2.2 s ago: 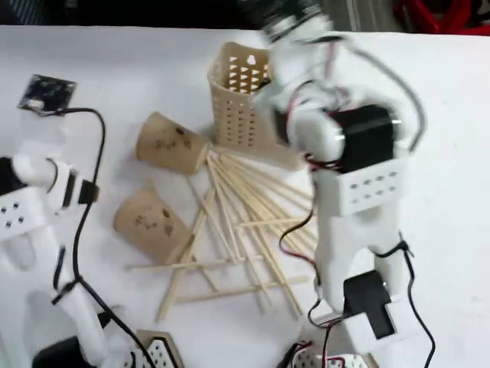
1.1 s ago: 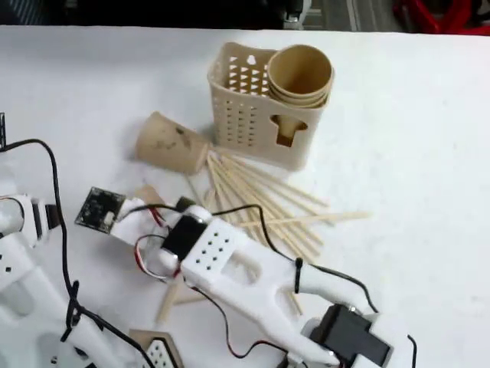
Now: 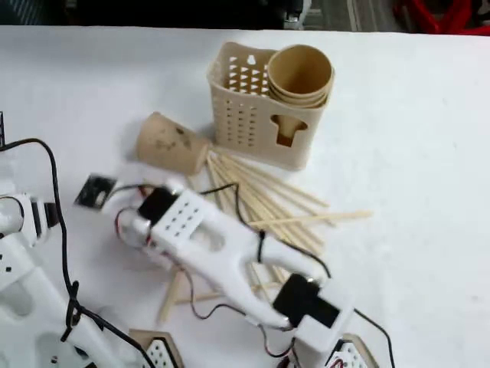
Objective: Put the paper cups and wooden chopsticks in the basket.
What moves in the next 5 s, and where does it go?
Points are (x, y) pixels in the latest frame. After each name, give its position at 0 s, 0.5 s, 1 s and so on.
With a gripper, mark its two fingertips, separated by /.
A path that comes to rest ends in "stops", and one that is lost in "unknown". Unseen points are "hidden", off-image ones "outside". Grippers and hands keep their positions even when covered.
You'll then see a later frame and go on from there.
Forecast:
brown paper cup: (155, 212) (201, 120) (305, 32) (314, 36) (304, 36) (292, 43) (291, 48) (290, 48) (294, 50) (301, 52) (299, 51)
right gripper: (149, 236)/(171, 205) (195, 153)/(236, 124) (281, 74)/(347, 44) (282, 68)/(347, 49) (278, 63)/(348, 61) (284, 82)/(356, 74) (321, 77)/(370, 66) (339, 57)/(360, 54) (338, 58)/(350, 58) (337, 65)/(348, 65) (320, 63)/(332, 62)

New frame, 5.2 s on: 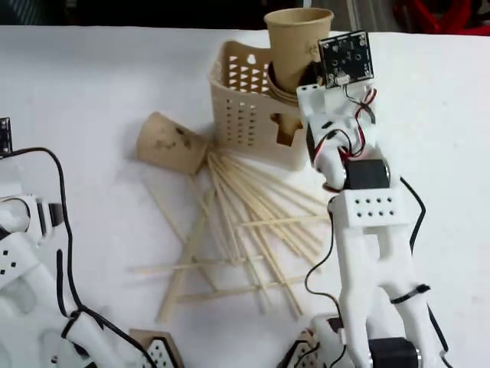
brown paper cup: (299, 51) (298, 81) stops
brown paper cup: (171, 144) (171, 144) (171, 144) (171, 144) (171, 144) (168, 134) (165, 124) (161, 99) (157, 46) (249, 52) (272, 54)
left gripper: outside outside (11, 192)/(27, 192) (80, 134)/(113, 159) (129, 111)/(147, 157) (135, 112)/(151, 146) (140, 113)/(155, 136) (140, 92)/(154, 113) (138, 44)/(153, 67) (228, 50)/(242, 74) (253, 52)/(265, 75)
right gripper: (314, 62)/(325, 61) (321, 83)/(332, 81) (318, 87)/(330, 87) (315, 146)/(328, 144) (323, 151)/(335, 150) (325, 150)/(337, 150) (327, 150)/(339, 149) (338, 149)/(349, 149) (363, 147)/(371, 149) (371, 146)/(378, 147) (372, 145)/(379, 146)

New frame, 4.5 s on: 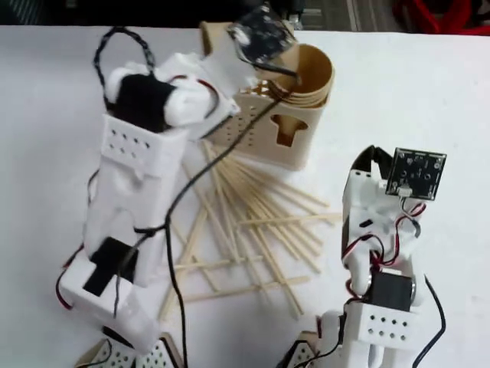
brown paper cup: (249, 52) (272, 54) (256, 51) (243, 55) (236, 59) (233, 53) (240, 42) (275, 51) (295, 69) (299, 74) (299, 75)
left gripper: (228, 50)/(242, 74) (253, 52)/(265, 75) (243, 51)/(261, 83) (238, 50)/(261, 84) (238, 51)/(262, 80) (243, 52)/(260, 66) (255, 39)/(270, 52) (288, 49)/(301, 62) (284, 42)/(316, 73) (185, 36)/(218, 61) (115, 83)/(139, 95)
right gripper: (371, 146)/(378, 147) (372, 145)/(379, 146) (372, 145)/(379, 146) (372, 145)/(379, 146) (372, 145)/(379, 146) (372, 145)/(379, 146) (372, 145)/(379, 146) (372, 145)/(379, 146) (372, 145)/(379, 146) (372, 146)/(390, 149) (339, 166)/(364, 163)

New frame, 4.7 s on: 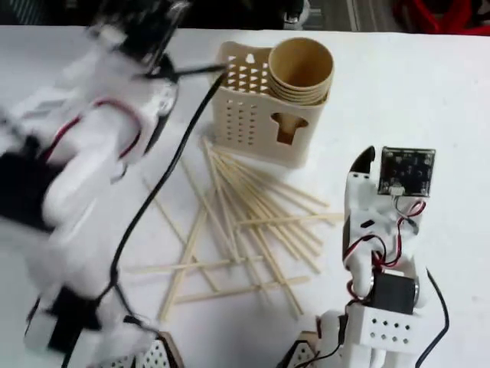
wooden chopstick: (304, 219) (304, 219) (304, 219) (304, 219) (304, 219) (302, 235) (297, 235) hidden (245, 61) hidden hidden
wooden chopstick: (207, 209) (207, 209) (207, 209) (207, 209) (207, 209) (210, 207) (217, 201) (221, 200) stops
left gripper: (136, 35)/(168, 54) (101, 115)/(119, 123) (81, 182)/(87, 181) (111, 194)/(121, 193) (115, 199)/(126, 198) stops
right gripper: (372, 147)/(396, 150) (317, 179)/(343, 172) (269, 209)/(296, 194) (252, 231)/(278, 215) (251, 233)/(275, 218) (254, 225)/(268, 216) (258, 209)/(265, 204) (262, 149)/(269, 145) (239, 52)/(248, 50) (232, 54)/(244, 50) (229, 82)/(245, 75)

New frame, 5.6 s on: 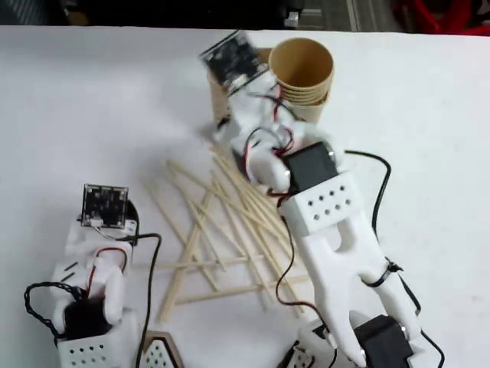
wooden chopstick: (221, 200) hidden hidden hidden hidden (205, 168) (193, 117) (196, 55) (236, 42) (231, 61) (237, 93)
left gripper: (116, 200)/(127, 199) (103, 199)/(113, 197) stops
right gripper: (227, 115)/(247, 105) (196, 211)/(215, 194) (188, 210)/(206, 193) (181, 207)/(198, 191) (186, 197)/(194, 190) (193, 169)/(199, 163) (192, 122)/(199, 117) (191, 56)/(199, 51) (227, 10)/(235, 8) (228, 25)/(257, 15) (250, 119)/(275, 108)

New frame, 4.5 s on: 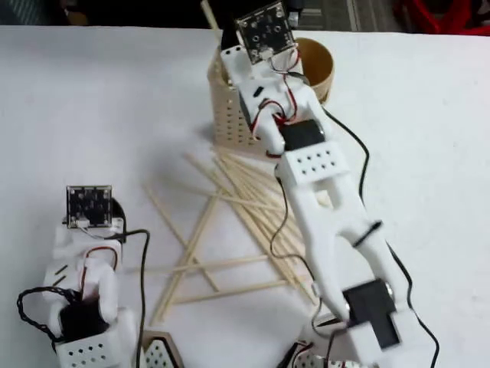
wooden chopstick: (231, 61) (237, 93) (240, 106) stops
wooden chopstick: (274, 251) (274, 251) (274, 251) (274, 251) (269, 248) (266, 244) (270, 244) (274, 238) (272, 218) (255, 207) (224, 214)
wooden chopstick: (183, 259) (183, 259) (183, 259) (183, 259) (169, 256) (155, 253) (151, 253) stops
left gripper: (102, 199)/(113, 197) (102, 199)/(113, 197) (102, 199)/(113, 197) (102, 199)/(113, 197) (102, 199)/(113, 197) (102, 199)/(113, 197) (102, 199)/(113, 197) (102, 199)/(113, 197) (102, 199)/(113, 197) (95, 187)/(114, 185) (109, 163)/(138, 164)
right gripper: (228, 25)/(257, 15) (250, 119)/(275, 108) (253, 186)/(276, 172) (243, 234)/(266, 217) (247, 233)/(260, 222) (249, 229)/(255, 223) (251, 230)/(258, 224) (258, 229)/(265, 223) (264, 217)/(272, 211) (249, 208)/(256, 202) (213, 210)/(220, 203)

